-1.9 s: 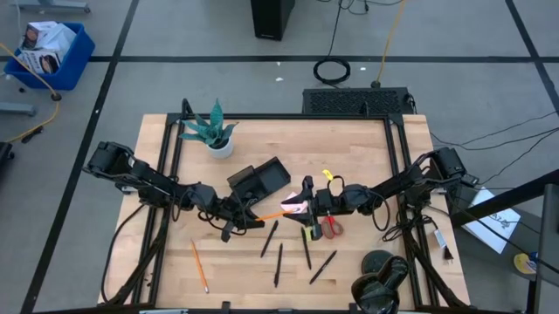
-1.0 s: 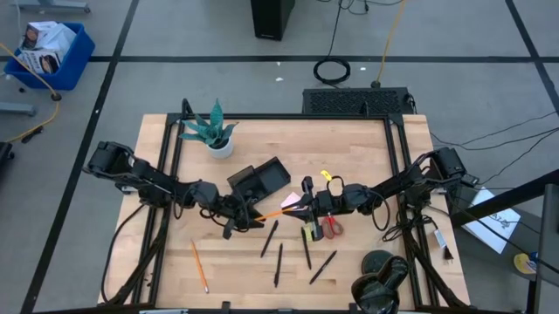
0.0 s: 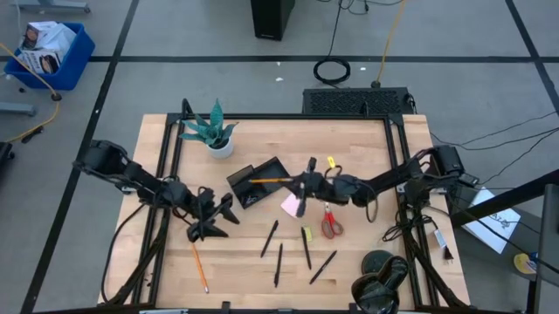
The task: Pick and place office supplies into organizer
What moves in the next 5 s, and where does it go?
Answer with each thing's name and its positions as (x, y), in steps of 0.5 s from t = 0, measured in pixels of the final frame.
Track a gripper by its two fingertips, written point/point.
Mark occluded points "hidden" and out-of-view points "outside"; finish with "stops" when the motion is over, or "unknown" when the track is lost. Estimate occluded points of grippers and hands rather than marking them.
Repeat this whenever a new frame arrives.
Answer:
orange pencil: (271, 181) (268, 173) (265, 165) (254, 172) (251, 177) stops
robot's left gripper: (240, 224)/(229, 236) (236, 204)/(232, 218) (225, 188)/(224, 203) stops
robot's right gripper: (278, 180)/(278, 179) (263, 170)/(263, 169) (260, 163)/(261, 162) (252, 169)/(253, 166) (248, 176)/(249, 166) (257, 218)/(258, 209) (275, 214)/(278, 206) (308, 237)/(311, 231) (322, 243)/(325, 237) (324, 238)/(326, 233) (326, 233)/(327, 231)

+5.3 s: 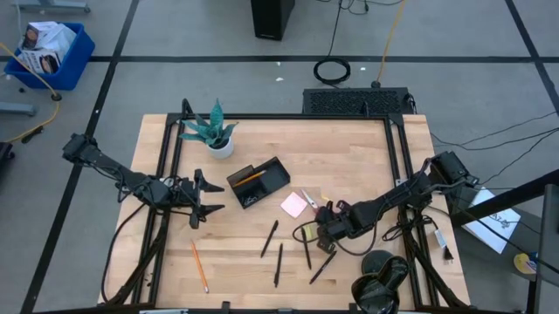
red-handled scissors: (320, 211) (297, 205) (272, 202) (274, 196) (277, 188) (281, 175) (277, 189) (274, 223) (273, 229) (275, 201) (278, 179)
robot's left gripper: (225, 190)/(225, 206) (225, 190)/(225, 205) (224, 189)/(222, 202) (227, 192)/(227, 209) (234, 193)/(238, 206) (259, 190)/(262, 196) (258, 179)/(261, 185) (255, 219)/(251, 225) (254, 223)/(251, 229) (249, 222)/(246, 228) (246, 201)/(246, 208)
robot's right gripper: (323, 230)/(323, 228) (303, 228)/(303, 227) (277, 225)/(277, 223) (275, 233)/(275, 231) (276, 211)/(276, 209) (281, 203)/(281, 201) (277, 216)/(276, 214) (285, 246)/(283, 244) (281, 245)/(280, 244) (272, 217)/(272, 215) (285, 199)/(285, 197)

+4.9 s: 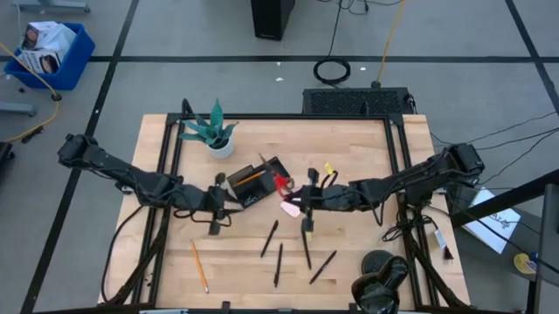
red-handled scissors: (278, 178) (281, 184) (284, 192) (285, 197) (284, 198) (280, 201) (277, 204) (277, 206) (275, 207) (273, 205) (263, 191)
robot's left gripper: (245, 202)/(245, 208) (251, 202)/(251, 208) (266, 201)/(265, 206) (278, 206)/(275, 213) (286, 210)/(281, 216) (291, 210)/(286, 216) (291, 213)/(287, 217) (289, 215)/(288, 216) (286, 218)/(285, 219) (285, 207)/(285, 208) (270, 183)/(271, 185)
robot's right gripper: (283, 199)/(284, 197) (288, 206)/(288, 205) (291, 214)/(292, 213) (292, 219)/(292, 218) (292, 220)/(292, 219) (289, 223)/(289, 222) (287, 226)/(287, 225) (285, 226)/(286, 224) (289, 227)/(290, 222) (289, 205)/(290, 199) (298, 196)/(299, 191)

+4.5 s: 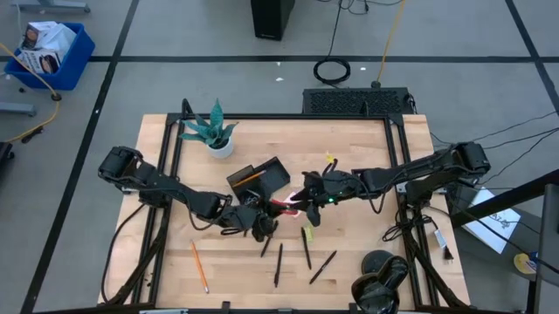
red-handled scissors: (273, 205) (263, 191) (254, 178) (244, 166) (230, 164) (223, 163) (225, 164) stops
robot's left gripper: (285, 207)/(285, 208) (270, 183)/(271, 185) (253, 163)/(254, 165) (247, 164)/(247, 166) (229, 162)/(229, 165) (230, 156)/(230, 158) (236, 159)/(236, 161) stops
robot's right gripper: (289, 205)/(290, 199) (298, 196)/(299, 191) (301, 198)/(301, 193) (300, 197)/(300, 190) (300, 196)/(300, 189) (299, 196)/(299, 189) (267, 181)/(268, 172) (259, 167)/(261, 155) (251, 169)/(252, 157) (238, 176)/(239, 164) (239, 175)/(238, 165)

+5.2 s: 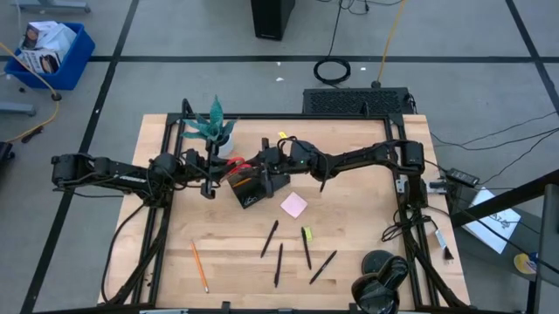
red-handled scissors: (229, 167) (236, 171) (240, 171) (244, 171) (241, 179) (239, 183) stops
robot's left gripper: (236, 163)/(236, 165) (236, 160)/(236, 166) (229, 164)/(228, 173) (234, 169)/(233, 177) (235, 169)/(233, 177) (237, 170)/(235, 178) (237, 171)/(236, 178) (238, 171)/(237, 179) (238, 165)/(237, 172) (237, 160)/(237, 166) (237, 160)/(237, 165)
robot's right gripper: (239, 172)/(239, 166) (240, 171)/(240, 170) (248, 160)/(248, 159) (246, 168)/(246, 166) (242, 173)/(243, 167) (263, 200)/(263, 191) (277, 222)/(276, 215) (285, 222)/(284, 215) (307, 246)/(303, 240) (329, 263)/(324, 259) (334, 261)/(329, 256)

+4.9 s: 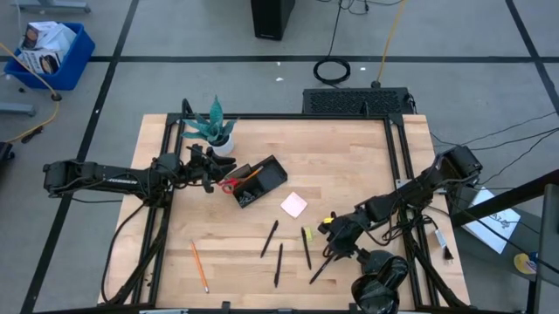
black pen: (323, 267) (323, 267) (323, 267) (321, 265) (312, 250) (300, 229) (288, 207) (279, 189) (271, 175) stops
robot's left gripper: (237, 160)/(237, 165) (237, 160)/(237, 165) (236, 159)/(237, 164) (237, 160)/(237, 165) (237, 160)/(237, 165) (237, 160)/(237, 166) (234, 171)/(232, 180) (240, 172)/(240, 182) (251, 164)/(251, 173) (254, 164)/(254, 173) (258, 163)/(258, 170)
robot's right gripper: (333, 262)/(328, 257) (332, 257)/(327, 253) (333, 264)/(328, 260) (327, 259)/(326, 258) (321, 258)/(321, 257) (302, 240)/(302, 238) (291, 208)/(290, 206) (281, 180)/(281, 179) (271, 179)/(271, 177) stops

